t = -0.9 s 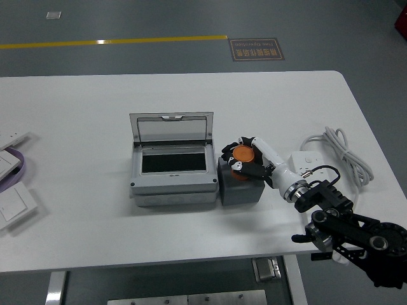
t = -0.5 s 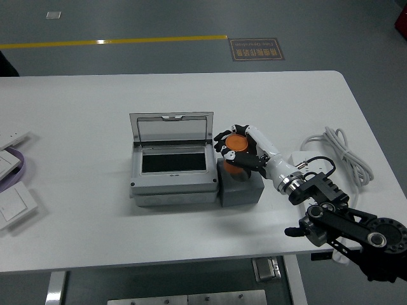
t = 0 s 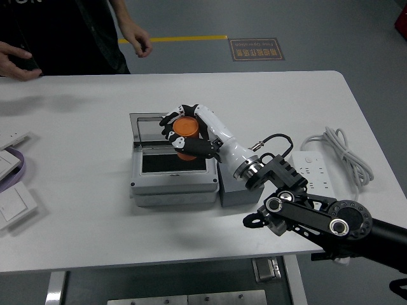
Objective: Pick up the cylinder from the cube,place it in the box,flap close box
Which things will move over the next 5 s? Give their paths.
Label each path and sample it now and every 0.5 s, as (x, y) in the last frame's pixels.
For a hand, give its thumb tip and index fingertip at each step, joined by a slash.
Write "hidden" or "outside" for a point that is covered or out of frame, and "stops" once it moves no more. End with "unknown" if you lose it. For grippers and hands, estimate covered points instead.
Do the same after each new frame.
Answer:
orange cylinder: (186, 138) (169, 149) (173, 147) (180, 146) (186, 155) (190, 161) stops
transparent hinged box lid: (172, 128) (172, 128) (172, 128) (172, 128) (172, 128) (172, 128) (171, 130) (171, 130) (171, 134) (173, 154) (174, 159)
white and black robot hand: (168, 134)/(160, 124) (144, 150)/(135, 141) (151, 155)/(141, 144) (161, 156)/(150, 140) (162, 158)/(151, 137) (155, 144)/(152, 121) (155, 116)/(158, 89) (168, 125)/(170, 104) (168, 135)/(168, 116) (173, 158)/(167, 139) (215, 117)/(215, 102)
human hand on the left: (31, 56)/(41, 72) (133, 101)/(117, 132) (152, 113)/(133, 144) (152, 114)/(133, 143) (152, 113)/(134, 142) (152, 113)/(133, 143) (153, 115)/(133, 144) (153, 116)/(133, 144) (153, 116)/(132, 144) (146, 118)/(131, 146) (57, 58)/(56, 75)
human hand on the right: (140, 55)/(144, 56) (183, 105)/(204, 128) (195, 113)/(215, 140) (196, 113)/(215, 138) (196, 112)/(216, 137) (196, 112)/(216, 138) (196, 113)/(215, 142) (196, 114)/(215, 143) (197, 113)/(216, 139) (196, 118)/(221, 139) (146, 76)/(157, 84)

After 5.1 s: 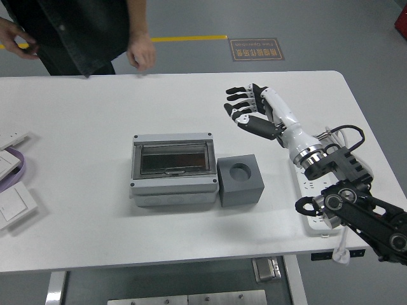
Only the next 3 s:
white and black robot hand: (225, 105)/(226, 91) (278, 105)/(276, 81) (274, 101)/(276, 75) (274, 92)/(279, 65) (294, 93)/(285, 65) (303, 94)/(289, 65) (303, 95)/(289, 67)
human hand on the right: (134, 65)/(141, 70) (23, 69)/(31, 69) outside outside outside outside outside

